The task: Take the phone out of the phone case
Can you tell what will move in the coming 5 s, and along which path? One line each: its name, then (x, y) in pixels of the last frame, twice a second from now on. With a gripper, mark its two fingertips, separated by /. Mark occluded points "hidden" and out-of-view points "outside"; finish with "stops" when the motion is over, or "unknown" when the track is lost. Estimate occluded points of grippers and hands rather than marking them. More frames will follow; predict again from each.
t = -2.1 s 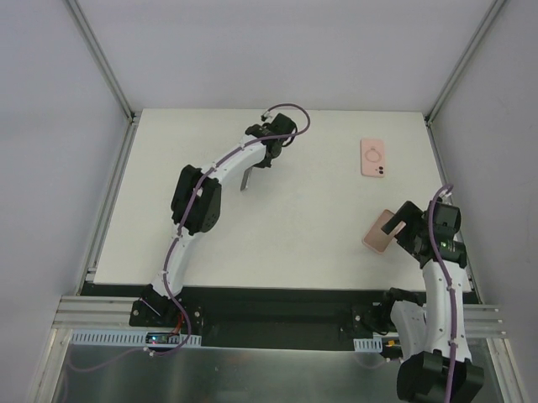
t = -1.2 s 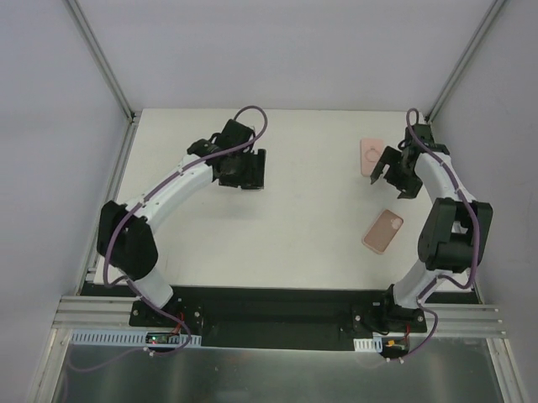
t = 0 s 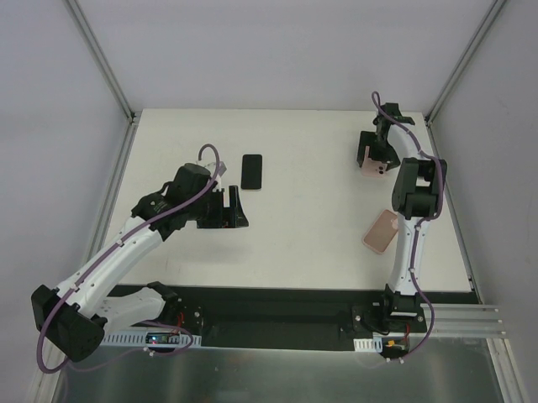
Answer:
pink phone case with ring: (372, 158) (373, 159) (359, 187) (330, 219) (310, 233) (300, 238) (301, 235) hidden (288, 231) (295, 230) (317, 231)
light blue phone: (372, 158) (373, 159) (359, 187) (330, 219) (310, 233) (300, 238) (301, 235) hidden hidden hidden (316, 231)
robot's left gripper: (226, 223)/(248, 223) (225, 223)/(248, 222) (234, 221)/(257, 217) (261, 222)/(281, 213) (276, 229)/(293, 217) (294, 239)/(304, 230) (299, 232)/(301, 231) (293, 234)/(295, 233) (293, 234)/(295, 232) (289, 229)/(298, 222) (283, 212)/(297, 201)
robot's right gripper: (363, 166)/(387, 169) (364, 167)/(384, 170) (348, 196)/(368, 204) (319, 227)/(337, 235) (306, 240)/(322, 245) (298, 245)/(315, 249) (297, 239)/(323, 236) (282, 253)/(305, 237) (291, 248)/(299, 242) (304, 245)/(304, 244) (327, 235)/(327, 235)

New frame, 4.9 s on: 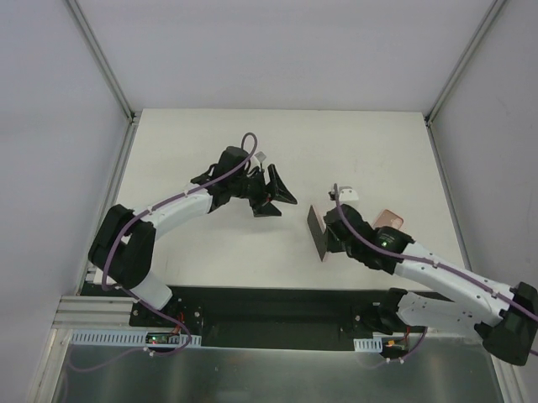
pink phone case with ring: (318, 232) (314, 229) (309, 220) (306, 212) (304, 208) (300, 211) (298, 208) (295, 207) (295, 215) stops
light blue phone: (317, 232) (313, 229) (309, 220) (305, 212) (304, 208) (300, 211) (298, 208) (295, 207) (295, 215) stops
robot's left gripper: (283, 213)/(297, 202) (282, 225)/(291, 211) (287, 224)/(291, 208) (289, 225)/(291, 207) (291, 222)/(293, 204) (294, 216)/(296, 199) (297, 209)/(298, 198) (297, 203)/(297, 202) (298, 213)/(298, 211) stops
robot's right gripper: (325, 236)/(326, 236) (325, 233)/(325, 233) (319, 223)/(320, 223) (318, 218)/(319, 218) (317, 216)/(317, 216) (314, 216)/(315, 216) (312, 218)/(312, 219) (307, 217)/(308, 218) (318, 182)/(334, 190) (318, 197)/(333, 203) (317, 199)/(332, 206)

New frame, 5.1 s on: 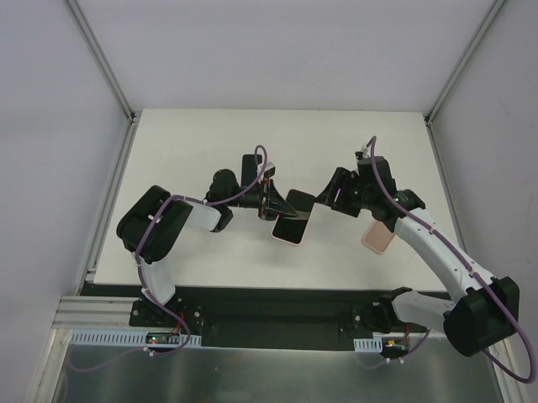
pink phone case with ring: (293, 217) (293, 217) (293, 217) (293, 217) (293, 217) (293, 217) (293, 217) (292, 216) (290, 213) (288, 206) (286, 192)
light blue phone: (293, 217) (293, 217) (293, 217) (293, 217) (293, 217) (293, 217) (293, 217) (292, 216) (290, 213) (288, 206) (286, 192)
robot's left gripper: (296, 214)/(296, 213) (296, 215)/(296, 213) (296, 215)/(296, 213) (296, 214)/(296, 212) (296, 214)/(296, 212) (296, 214)/(296, 212) (296, 213)/(296, 211) (295, 213)/(295, 211) (294, 209)/(294, 208) (292, 207)/(292, 206) (289, 193)/(289, 192)
robot's right gripper: (318, 200)/(332, 206) (318, 199)/(332, 205) (321, 198)/(335, 203) (324, 198)/(338, 203) (320, 193)/(334, 197) (319, 196)/(334, 201) (314, 205)/(329, 208) (321, 193)/(335, 199) (309, 189)/(315, 196) (310, 185)/(310, 185) (307, 164)/(307, 165)

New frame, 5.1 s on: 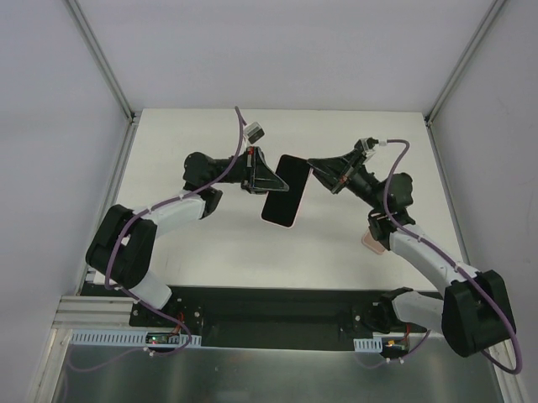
pink phone case with ring: (286, 191) (286, 174) (283, 167) (282, 166) (276, 175) (274, 182) (270, 189) (267, 195) (271, 205) (290, 235) (313, 251)
light blue phone: (286, 191) (286, 174) (283, 167) (282, 166) (276, 175) (274, 182) (270, 189) (267, 195) (271, 205) (288, 235) (311, 251)
robot's left gripper: (289, 190)/(289, 189) (287, 176)/(286, 175) (285, 171)/(284, 171) (283, 170)/(282, 171) (276, 179)/(275, 180) (275, 184)/(274, 185) (271, 188)/(270, 188) (269, 193)/(269, 192) (273, 200)/(271, 199) (283, 199)/(283, 195) (274, 193)/(281, 189)
robot's right gripper: (307, 160)/(306, 161) (297, 137)/(296, 138) (287, 125)/(286, 126) (289, 123)/(288, 123) (287, 133)/(286, 133) (286, 141)/(286, 142) (276, 157)/(282, 159) (273, 170)/(277, 171) (281, 180)/(281, 180) (297, 207)/(298, 207) (326, 234)/(327, 234)

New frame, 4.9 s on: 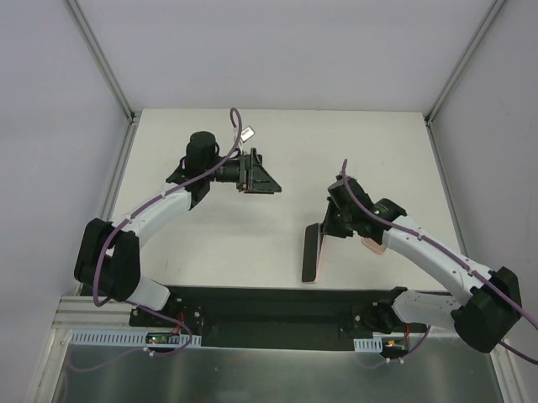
pink phone case with ring: (314, 253) (310, 246) (301, 245) (296, 243) (291, 243) (286, 241) (283, 239) (276, 239) (276, 243) (280, 246) (282, 248)
light blue phone: (313, 253) (308, 246) (300, 244) (295, 243) (290, 242) (285, 240) (282, 238) (274, 238) (274, 242) (279, 246) (280, 247)
robot's left gripper: (276, 190)/(281, 188) (270, 204)/(280, 199) (266, 214)/(277, 208) (280, 236)/(292, 230) (284, 231)/(294, 227) (279, 230)/(289, 225) (273, 227)/(283, 222) (272, 225)/(282, 221) (271, 225)/(284, 222) (276, 228)/(288, 228) (273, 229)/(285, 232)
robot's right gripper: (322, 230)/(323, 230) (319, 224)/(320, 224) (306, 223)/(307, 223) (299, 222)/(300, 222) (291, 220)/(293, 221) (287, 218)/(289, 219) (286, 216)/(287, 217) (287, 222)/(288, 223) (287, 225)/(289, 225) (292, 230)/(294, 230) (293, 229)/(294, 230)

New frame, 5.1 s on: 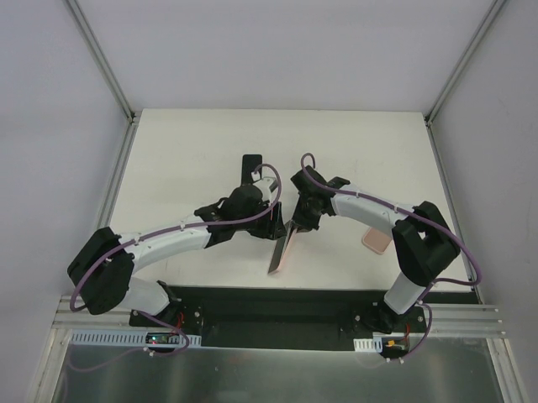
pink phone case with ring: (282, 248) (284, 248) (284, 248) (286, 245) (305, 243) (309, 245) (305, 245) (303, 247) (300, 247) (304, 251) (309, 254)
light blue phone: (281, 247) (282, 247) (282, 247) (284, 244) (303, 242) (307, 244) (303, 244) (302, 246) (298, 245) (283, 232) (270, 220)
robot's left gripper: (275, 230)/(287, 233) (275, 232)/(286, 235) (275, 229)/(286, 233) (263, 232)/(275, 234) (261, 235)/(274, 237) (268, 240)/(282, 241) (281, 242)/(295, 241) (288, 239)/(298, 237) (297, 234)/(298, 234) (283, 229)/(285, 228) (266, 206)/(267, 206)
robot's right gripper: (293, 229)/(295, 230) (294, 230)/(295, 230) (292, 227)/(294, 227) (289, 227)/(291, 228) (318, 218)/(320, 218) (313, 224)/(314, 224) (302, 224)/(304, 225) (298, 225)/(300, 225) (298, 224)/(299, 224) (296, 222)/(298, 223) (318, 231)/(320, 232)

